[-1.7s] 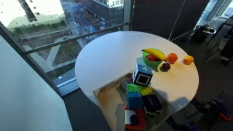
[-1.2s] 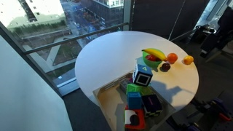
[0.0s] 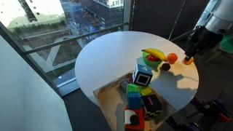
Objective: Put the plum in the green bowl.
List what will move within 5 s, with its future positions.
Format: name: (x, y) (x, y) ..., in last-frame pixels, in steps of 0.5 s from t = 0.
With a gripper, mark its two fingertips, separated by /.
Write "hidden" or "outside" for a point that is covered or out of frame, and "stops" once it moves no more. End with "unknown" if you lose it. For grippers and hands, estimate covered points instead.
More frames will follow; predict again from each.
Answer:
dark purple plum: (166, 67) (166, 67) (166, 67) (166, 67) (166, 67) (166, 67) (166, 67) (167, 66) (171, 65) (171, 58) (171, 52)
gripper: (200, 55)/(187, 60) (200, 56)/(186, 61) (191, 58)/(180, 63) (183, 62)/(173, 67) (177, 63)/(167, 69) (174, 62)/(165, 67) (172, 63)/(163, 68) (169, 64)/(164, 68) (173, 64)/(168, 67) (177, 58)/(171, 61) (178, 51)/(171, 52)

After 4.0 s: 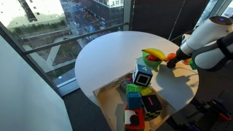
dark purple plum: (171, 65) (171, 58) (171, 52) (171, 46) (164, 45) (161, 47) (160, 48) stops
gripper: (173, 64)/(168, 67) (177, 58)/(171, 61) (178, 51)/(171, 52) (175, 45)/(167, 46) (169, 45)/(161, 46) (165, 47)/(157, 48) (164, 49)/(156, 49) (166, 48)/(155, 49) (167, 47)/(155, 49) (167, 46)/(155, 48) (175, 47)/(162, 49)

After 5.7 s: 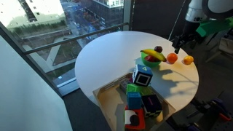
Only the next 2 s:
gripper: (191, 49)/(177, 53) (198, 47)/(187, 54) (205, 46)/(196, 54) (212, 44)/(204, 50) (220, 39)/(209, 45)

